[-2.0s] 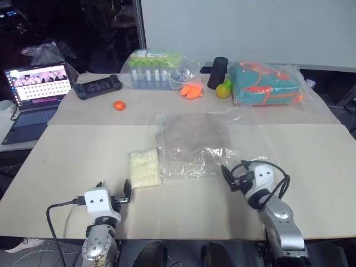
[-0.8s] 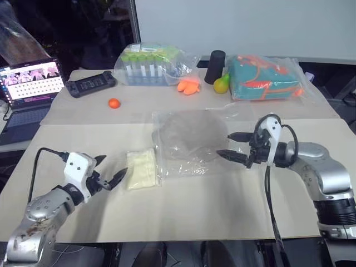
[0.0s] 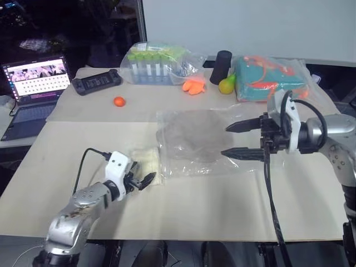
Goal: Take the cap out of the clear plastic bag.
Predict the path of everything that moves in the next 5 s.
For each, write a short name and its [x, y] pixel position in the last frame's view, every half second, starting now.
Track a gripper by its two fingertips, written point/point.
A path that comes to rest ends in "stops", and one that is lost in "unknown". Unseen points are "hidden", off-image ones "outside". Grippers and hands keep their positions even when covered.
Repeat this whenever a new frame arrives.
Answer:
pale yellow packet: [145, 167] [118, 141] [86, 107] [55, 74] [75, 113] [77, 113] [75, 115] [73, 115] [73, 116] [72, 116] [75, 114]
beige cap: [194, 135] [193, 135] [193, 134] [192, 134] stops
clear plastic bag: [216, 140] [215, 140] [215, 139] [214, 139] [211, 138] stops
yellow-green pear: [227, 85] [226, 84] [225, 83] [225, 82] [221, 81] stops
left gripper: [138, 162]/[156, 172] [115, 136]/[127, 144] [82, 103]/[91, 110] [50, 70]/[56, 76] [80, 87]/[107, 87] [120, 145]/[133, 154] [146, 159]/[150, 159] [142, 155]/[150, 156] [149, 153]/[155, 154] [153, 148]/[157, 149] [156, 127]/[160, 128]
right gripper: [221, 152]/[225, 130] [217, 151]/[223, 128] [212, 149]/[218, 126] [208, 148]/[214, 125] [209, 146]/[217, 123] [203, 147]/[212, 125] [205, 142]/[215, 121] [201, 145]/[211, 125] [194, 146]/[205, 127] [191, 145]/[204, 127] [194, 139]/[208, 122]

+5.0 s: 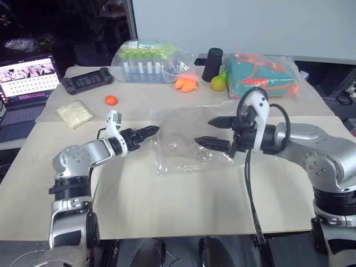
beige cap: [190, 133] [188, 133] [185, 126] [181, 130] [177, 134] [178, 134] [178, 135] [176, 135] [175, 134] [175, 134] [170, 136]
clear plastic bag: [210, 137] [209, 137] [203, 125] [193, 124] [182, 123] [184, 126] [183, 127] [182, 127] [180, 127] [181, 127] [176, 127]
yellow-green pear: [219, 82] [217, 81] [216, 81] [209, 78] [202, 75] [201, 75] [199, 75] [197, 74] [196, 74] [196, 75] [189, 75]
left gripper: [156, 127]/[160, 128] [165, 125]/[168, 126] [159, 118]/[161, 119] [156, 121]/[159, 121] [154, 123]/[156, 123] [135, 133]/[141, 133] [114, 138]/[130, 150] [103, 128]/[118, 143] [93, 118]/[107, 136] [104, 115]/[117, 132] [121, 122]/[134, 140]
right gripper: [194, 139]/[208, 122] [196, 137]/[210, 120] [196, 135]/[211, 118] [195, 135]/[209, 118] [194, 135]/[208, 117] [195, 140]/[208, 121] [192, 154]/[204, 133] [178, 163]/[190, 146] [165, 172]/[176, 159] [167, 157]/[183, 150] [214, 163]/[220, 170]

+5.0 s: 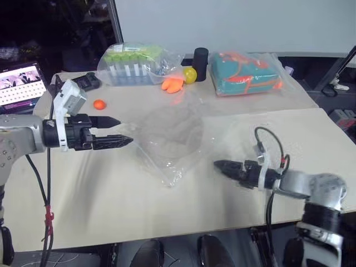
pale yellow packet: hidden hidden hidden hidden [59, 120] [62, 119] hidden hidden hidden hidden [68, 118]
beige cap: [170, 136] [166, 136] [168, 135] [174, 132] [192, 123] [199, 125] [198, 125] [201, 124] stops
clear plastic bag: [176, 127] [172, 128] [175, 127] [180, 126] [196, 117] [202, 120] [201, 120] [204, 119] [204, 118] stops
left gripper: [121, 122]/[134, 140] [117, 117]/[130, 137] [115, 115]/[129, 136] [118, 116]/[132, 136] [124, 118]/[138, 138] [133, 118]/[146, 139] [141, 111]/[152, 131] [139, 112]/[151, 132] [156, 124]/[165, 138] [179, 138]/[184, 145] [195, 144]/[199, 144]
right gripper: [214, 163]/[220, 170] [183, 157]/[191, 169] [173, 156]/[182, 162] [190, 157]/[199, 149] [218, 136]/[223, 132] [243, 147]/[255, 135] [214, 166]/[222, 142] [206, 158]/[218, 139] [207, 140]/[216, 126] [210, 117]/[215, 110] [211, 101]/[212, 98]

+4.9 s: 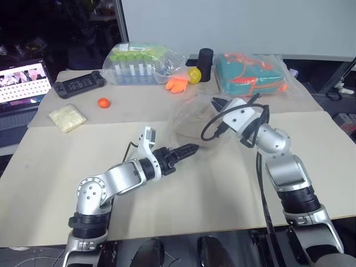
pale yellow packet: [68, 118] [68, 118] [68, 118] [68, 117] [69, 117] [70, 117] [66, 119] [60, 120] [59, 120] [56, 121] [59, 120]
beige cap: [203, 122] [202, 122] [201, 123] [196, 133] [190, 125] [181, 139] [169, 156] [117, 131] [29, 55] [71, 88] [81, 113]
clear plastic bag: [204, 116] [204, 116] [203, 116] [201, 120] [197, 119] [195, 121] [190, 123] [182, 117] [180, 117] stops
yellow-green pear: [194, 76] [194, 76] [194, 76] [195, 76] [196, 76] [196, 76] [192, 76] [188, 75] [187, 75] [185, 75] [188, 75]
left gripper: [196, 145]/[200, 146] [194, 143]/[197, 135] [192, 142]/[193, 137] [187, 150]/[188, 148] [180, 137]/[182, 135] [170, 152]/[172, 150] [153, 177]/[155, 176] [83, 155]/[86, 155] [4, 89]/[7, 87] [61, 110]/[63, 108] [77, 138]/[79, 122]
right gripper: [211, 101]/[212, 98] [211, 101]/[212, 98] [211, 100]/[213, 98] [205, 105]/[207, 102] [203, 125]/[205, 122] [201, 124]/[202, 121] [198, 122]/[199, 120] [185, 121]/[187, 119] [181, 121]/[182, 118] [182, 118]/[184, 116] [183, 116]/[185, 113]

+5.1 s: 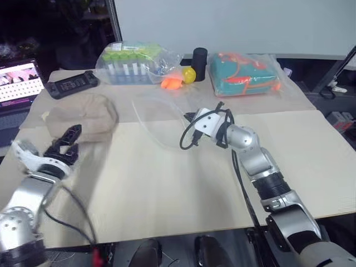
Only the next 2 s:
clear plastic bag: [180, 114] [181, 118] [179, 120] stops
left gripper: [78, 144]/[81, 125] [95, 131]/[115, 135] [78, 119]/[105, 125] [61, 133]/[93, 133] [76, 152]/[108, 151]
right gripper: [184, 115]/[185, 113] [180, 125]/[184, 121] [201, 128]/[211, 114] [224, 118]/[245, 112] [223, 145]/[244, 141]

